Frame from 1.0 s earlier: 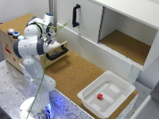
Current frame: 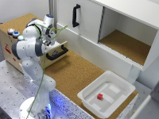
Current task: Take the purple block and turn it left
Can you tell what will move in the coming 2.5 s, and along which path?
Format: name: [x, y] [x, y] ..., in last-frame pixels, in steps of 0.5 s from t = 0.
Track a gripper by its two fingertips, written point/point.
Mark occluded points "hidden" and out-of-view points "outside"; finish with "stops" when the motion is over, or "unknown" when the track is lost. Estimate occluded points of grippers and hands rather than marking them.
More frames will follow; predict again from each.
gripper: [47, 45]/[44, 43] [48, 43]/[46, 41] [49, 41]/[45, 41] [47, 42]/[44, 43] [51, 41]/[48, 42] [52, 35]/[48, 37]

